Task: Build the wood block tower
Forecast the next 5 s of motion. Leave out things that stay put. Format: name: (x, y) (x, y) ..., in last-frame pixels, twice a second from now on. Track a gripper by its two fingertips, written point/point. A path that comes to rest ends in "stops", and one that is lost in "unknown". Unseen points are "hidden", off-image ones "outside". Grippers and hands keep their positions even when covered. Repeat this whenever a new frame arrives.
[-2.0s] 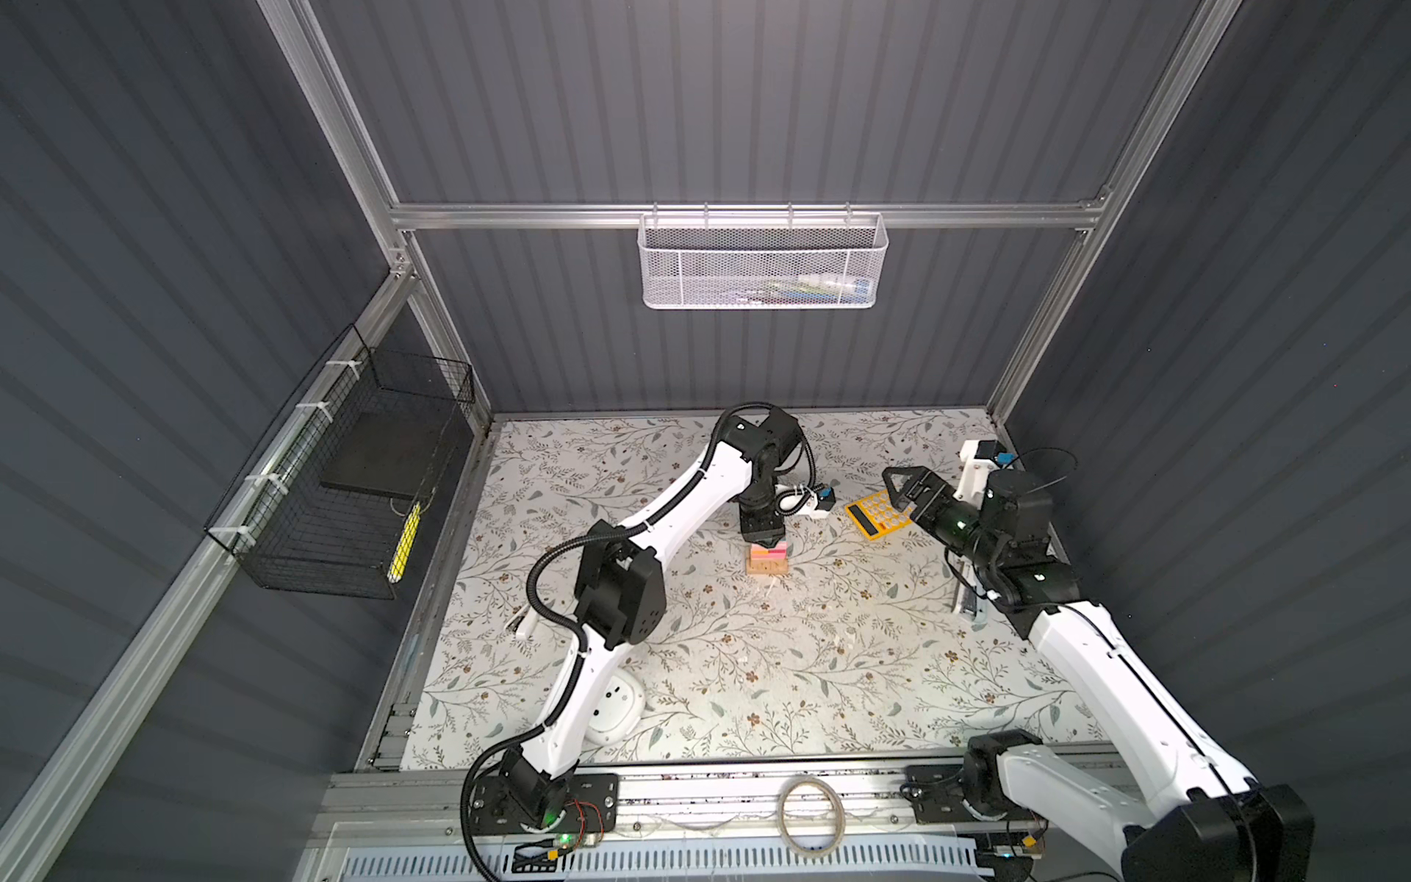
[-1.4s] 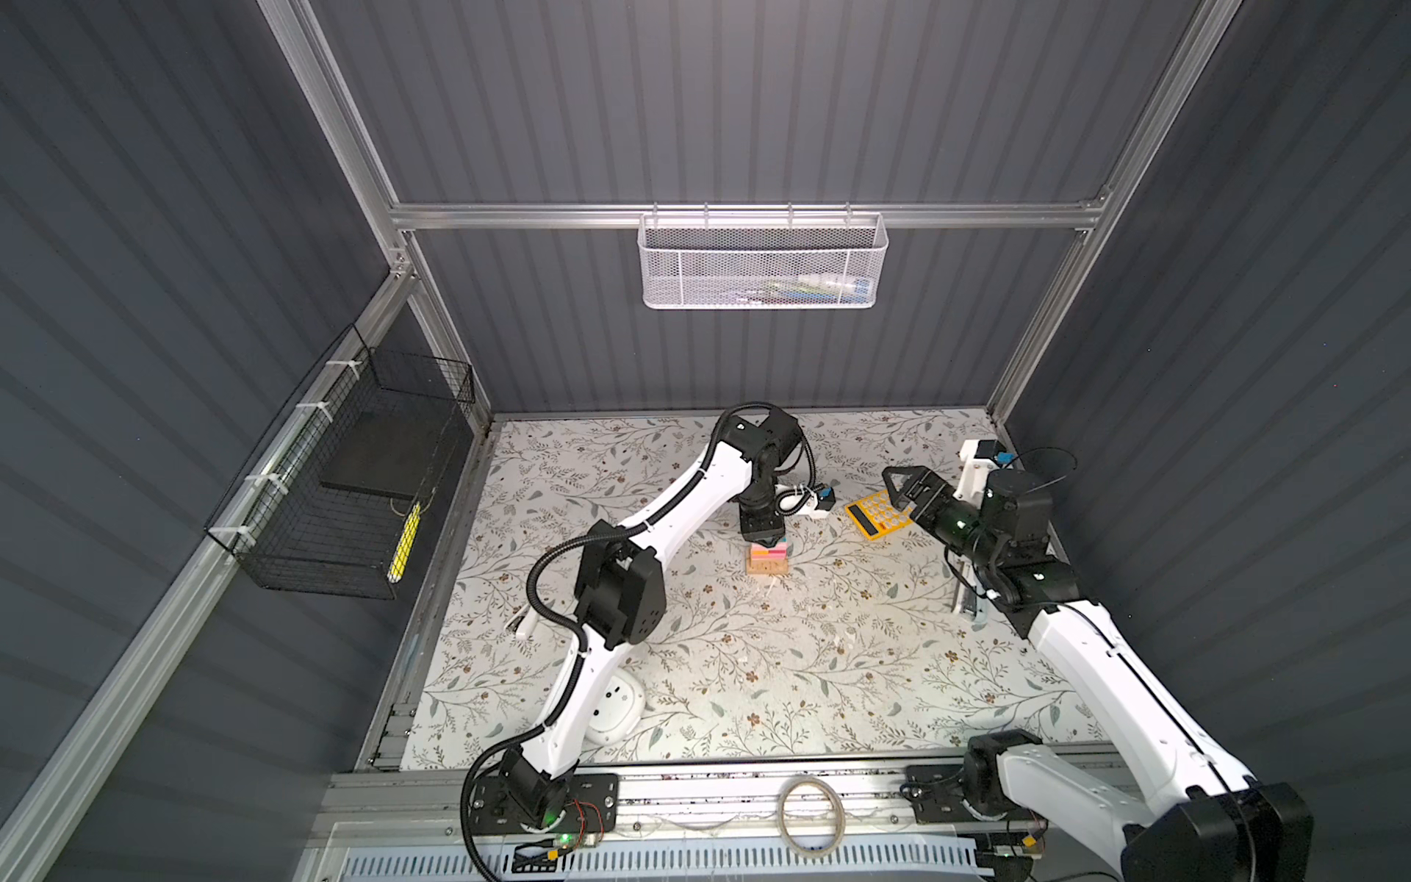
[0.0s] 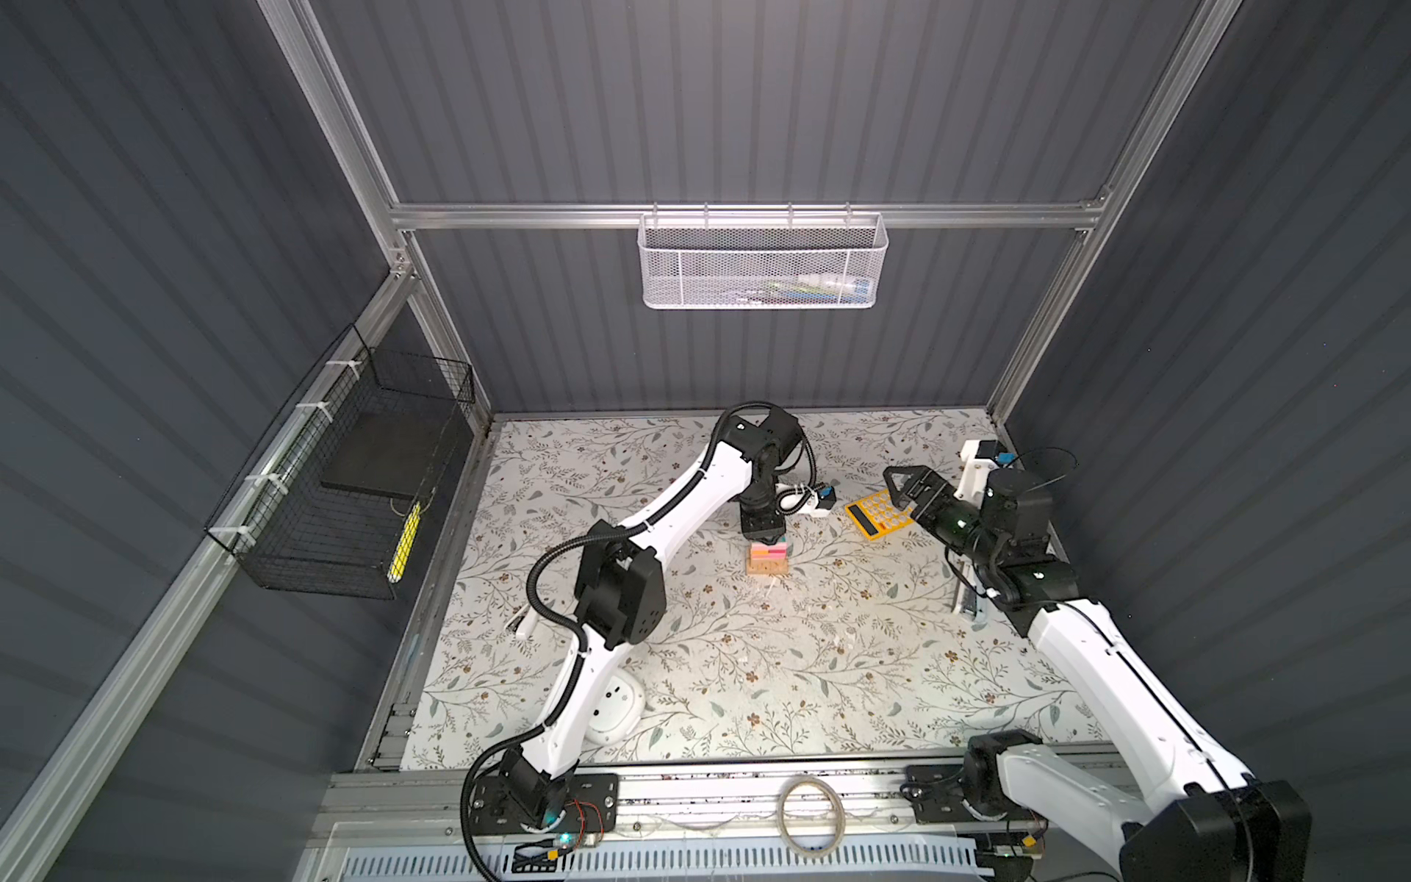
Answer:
robot's left gripper: (770, 525)/(772, 544) (771, 525)/(773, 542) (770, 521)/(773, 545) (769, 510)/(775, 557) (765, 449)/(779, 507) (670, 430)/(720, 473) (531, 515)/(587, 508) (528, 536)/(582, 526) (540, 530)/(593, 524) (555, 541)/(606, 540) (555, 540)/(605, 539)
robot's right gripper: (886, 471)/(918, 496) (884, 473)/(915, 497) (884, 472)/(915, 497) (884, 472)/(915, 497) (885, 473)/(921, 498) (928, 467)/(982, 487) (931, 522)/(990, 533) (917, 531)/(972, 539) (916, 523)/(970, 529) stops

